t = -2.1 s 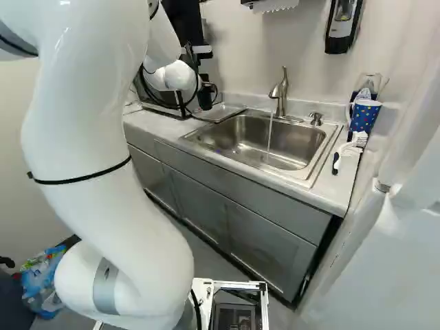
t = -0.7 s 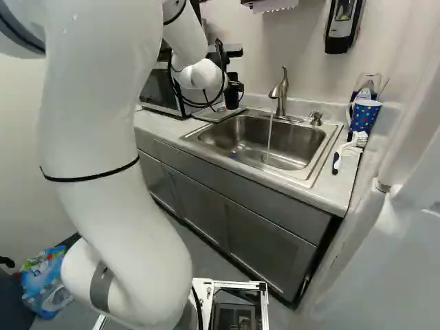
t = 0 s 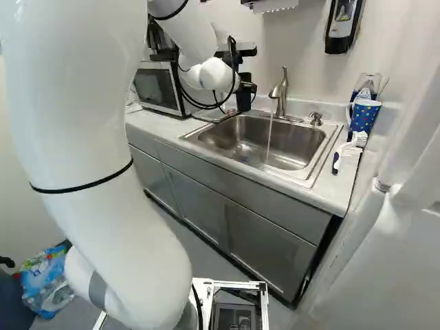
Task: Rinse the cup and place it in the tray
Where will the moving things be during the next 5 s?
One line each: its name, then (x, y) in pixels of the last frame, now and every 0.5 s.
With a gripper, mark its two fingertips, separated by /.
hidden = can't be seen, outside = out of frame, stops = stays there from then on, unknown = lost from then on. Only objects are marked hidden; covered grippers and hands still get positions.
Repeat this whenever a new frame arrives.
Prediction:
black cup: (244, 91) (244, 97) (245, 104) (245, 110) (246, 114) (246, 121) (252, 123) (259, 125) (268, 125) stops
black robot gripper: (239, 85)/(254, 88) (239, 89)/(255, 93) (239, 97)/(255, 101) (240, 103)/(256, 107) (240, 107)/(256, 111) (241, 114)/(256, 118) (246, 117)/(262, 121) (254, 118)/(269, 122) (262, 118)/(278, 123) stops

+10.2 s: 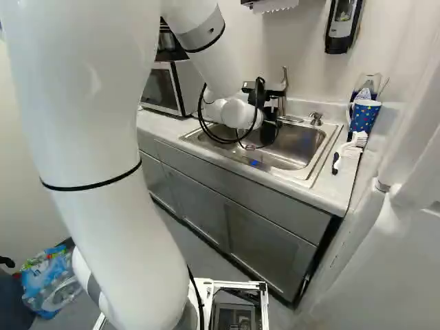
black cup: (269, 125) (269, 125) (269, 125) (269, 125) (265, 125) (254, 125) (245, 119) (236, 111) (236, 106) (235, 101) (235, 96)
black robot gripper: (263, 118)/(280, 123) (263, 118)/(280, 123) (263, 118)/(280, 123) (263, 118)/(280, 123) (259, 119)/(275, 124) (249, 118)/(265, 122) (240, 112)/(256, 116) (231, 105)/(247, 108) (231, 99)/(247, 102) (230, 93)/(246, 97) (230, 88)/(246, 92)

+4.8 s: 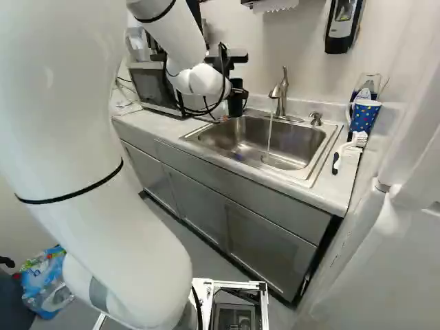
black cup: (235, 98) (235, 94) (235, 93) (235, 92) (235, 92) (235, 91) (235, 89) stops
black robot gripper: (230, 90)/(246, 93) (230, 86)/(246, 90) (231, 84)/(246, 89) (232, 83)/(245, 91) (233, 82)/(245, 93) (234, 80)/(243, 95) (237, 78)/(241, 97) (240, 79)/(239, 97) (242, 80)/(237, 97) stops

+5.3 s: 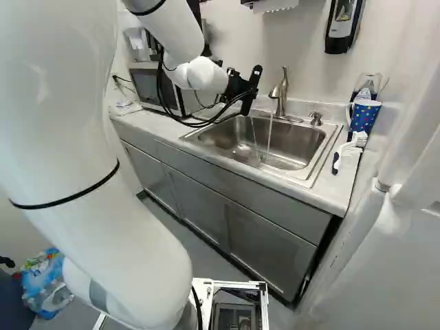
black robot gripper: (243, 81)/(235, 97) (245, 82)/(234, 96) (243, 81)/(235, 96) (242, 80)/(237, 97) (240, 79)/(239, 97) (237, 78)/(241, 97) (234, 80)/(244, 95) (233, 82)/(245, 94) (232, 83)/(245, 92) (231, 84)/(246, 89) (230, 84)/(245, 88)

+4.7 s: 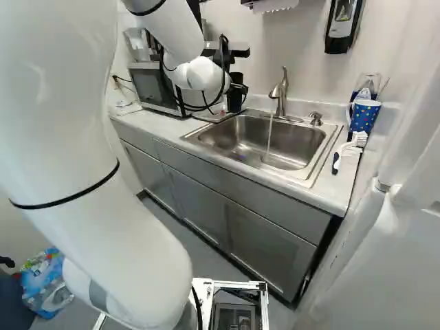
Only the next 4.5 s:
black cup: (235, 92) (234, 91) (232, 88) (224, 84) (217, 86) (215, 92) (216, 98) (216, 102) stops
black robot gripper: (230, 85)/(246, 89) (229, 83)/(245, 87) (227, 81)/(243, 84) (219, 77)/(235, 81) (213, 79)/(228, 83) (211, 85)/(226, 88) (211, 90)/(226, 94) (211, 95)/(226, 98) (208, 91)/(229, 95) (205, 87)/(232, 91)

